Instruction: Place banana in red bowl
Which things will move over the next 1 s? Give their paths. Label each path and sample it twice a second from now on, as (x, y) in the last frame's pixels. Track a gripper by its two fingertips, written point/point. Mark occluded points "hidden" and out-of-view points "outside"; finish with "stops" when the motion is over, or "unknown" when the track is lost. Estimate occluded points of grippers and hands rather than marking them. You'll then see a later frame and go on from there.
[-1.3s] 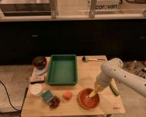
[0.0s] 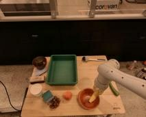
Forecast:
yellow banana: (95, 96) (95, 97) (93, 99)
robot's right gripper: (98, 93)/(95, 91) (98, 94)/(95, 92) (98, 97)/(90, 92)

